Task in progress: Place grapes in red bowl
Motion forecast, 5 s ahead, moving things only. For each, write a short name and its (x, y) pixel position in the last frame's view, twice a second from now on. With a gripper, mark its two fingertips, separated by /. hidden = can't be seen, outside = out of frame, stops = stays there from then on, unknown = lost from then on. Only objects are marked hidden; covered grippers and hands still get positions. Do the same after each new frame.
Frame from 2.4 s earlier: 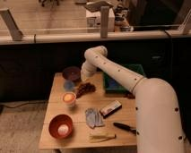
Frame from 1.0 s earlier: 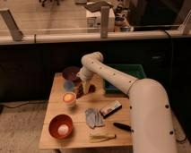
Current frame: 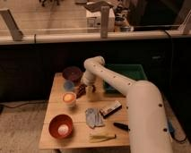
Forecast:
bunch of red grapes: (85, 90) (86, 90) (87, 88) (85, 85) (83, 82) (81, 79) (78, 81) (74, 85) (70, 88) (66, 92) (62, 96)
robot's right gripper: (88, 95)/(83, 83) (85, 91)/(84, 89) (86, 87)/(86, 86) (87, 80)/(86, 79) (84, 77)/(83, 76) (81, 79)/(79, 76) (77, 81)/(75, 79) (72, 87)/(69, 84) (66, 92)/(63, 90) (64, 94)/(62, 92) (62, 96)/(59, 93)

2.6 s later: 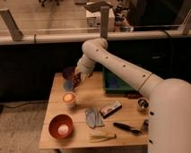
bunch of red grapes: (81, 78) (77, 82) (73, 85) (69, 89) (65, 93) (61, 97) (57, 100) (53, 104) (49, 108) (45, 112) (42, 114)
robot's right gripper: (79, 80)/(77, 78) (76, 82)/(74, 80) (72, 87)/(69, 85) (66, 93)/(63, 91) (64, 94)/(61, 92) (61, 96)/(59, 94) (55, 101)/(52, 100) (51, 107)/(48, 105) (48, 111)/(44, 109) (45, 114)/(41, 112) (43, 116)/(38, 114)

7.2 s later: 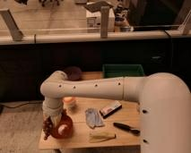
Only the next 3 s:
bunch of red grapes: (53, 123) (54, 122) (55, 126) (56, 129) (56, 132) stops
robot's right gripper: (52, 124)/(50, 123) (59, 127)/(46, 118) (63, 128)/(44, 115) stops

